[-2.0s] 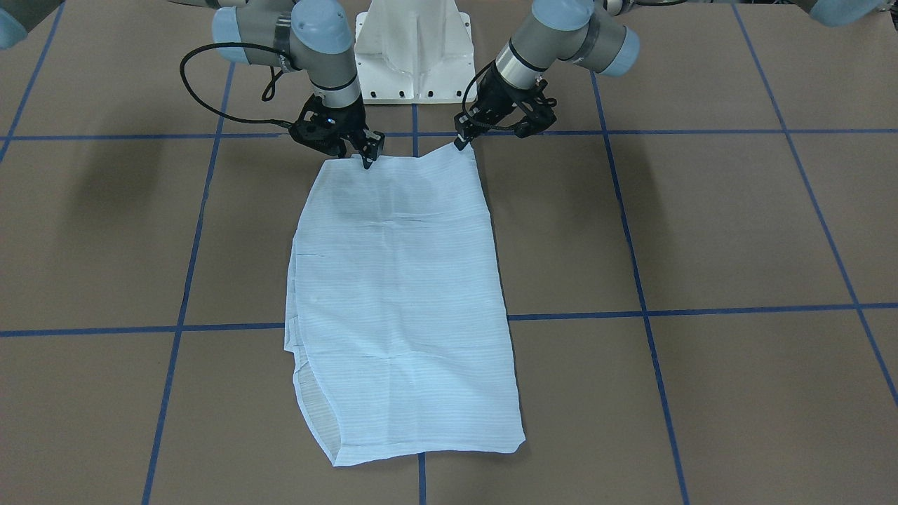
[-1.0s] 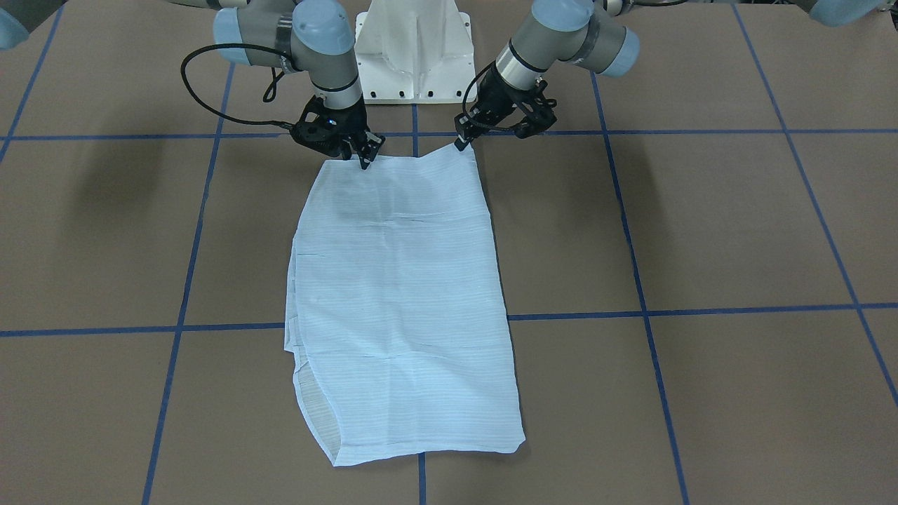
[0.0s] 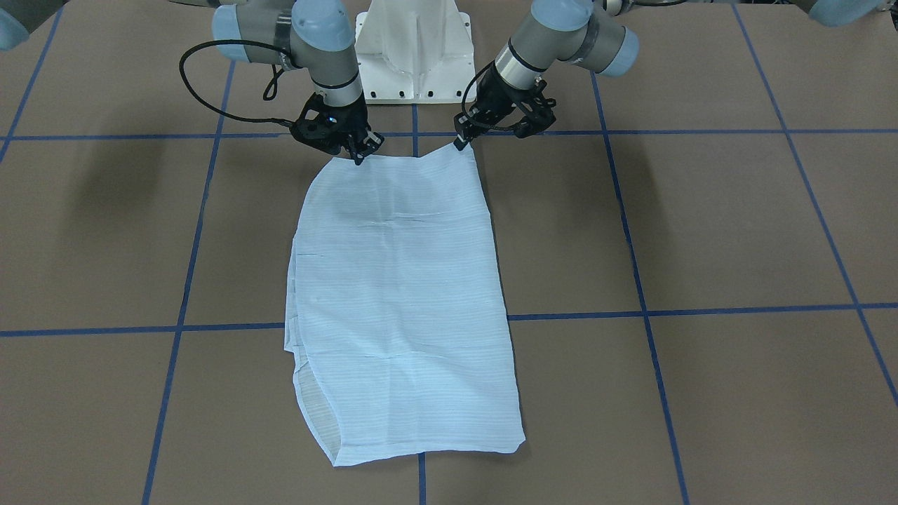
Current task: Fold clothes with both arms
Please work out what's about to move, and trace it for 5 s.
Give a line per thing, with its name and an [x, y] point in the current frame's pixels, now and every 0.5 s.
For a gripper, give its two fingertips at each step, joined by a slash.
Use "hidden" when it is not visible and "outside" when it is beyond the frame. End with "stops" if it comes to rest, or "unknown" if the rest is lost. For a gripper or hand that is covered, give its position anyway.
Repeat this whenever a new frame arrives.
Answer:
light blue striped shirt: [403, 306] [404, 295] [405, 284] [405, 244] [404, 194] [407, 177] [410, 198] [414, 223] [415, 234] stops
robot's left gripper: [458, 149]/[457, 149] [456, 143]/[455, 143] [464, 121]/[463, 121] [469, 94]/[468, 94] [463, 42]/[463, 42] [461, 26]/[460, 26] [476, 83]/[476, 83] [477, 164]/[476, 164] [492, 202]/[491, 202] [498, 242]/[498, 243] [501, 263]/[501, 263]
robot's right gripper: [358, 163]/[358, 163] [360, 158]/[360, 158] [355, 140]/[355, 140] [347, 103]/[347, 102] [355, 54]/[355, 54] [351, 54]/[351, 54] [353, 118]/[352, 118] [346, 196]/[346, 196] [373, 232]/[373, 232] [376, 264]/[376, 264] [380, 276]/[379, 276]

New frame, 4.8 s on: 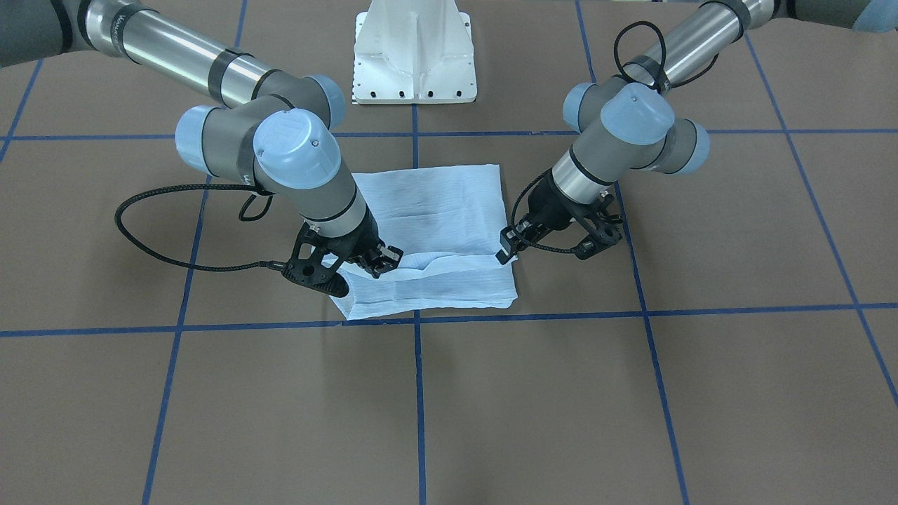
robot's left gripper: [500, 261]/[500, 261] [501, 262]/[494, 265] [525, 265]/[497, 277] [571, 268]/[538, 280] [662, 283]/[622, 288] [802, 284]/[749, 283] outside/[892, 248] outside outside outside outside
robot's right gripper: [377, 274]/[377, 274] [390, 284]/[373, 279] [404, 288]/[356, 275] [376, 285]/[324, 276] [234, 298]/[169, 295] [41, 303]/outside outside outside outside outside outside

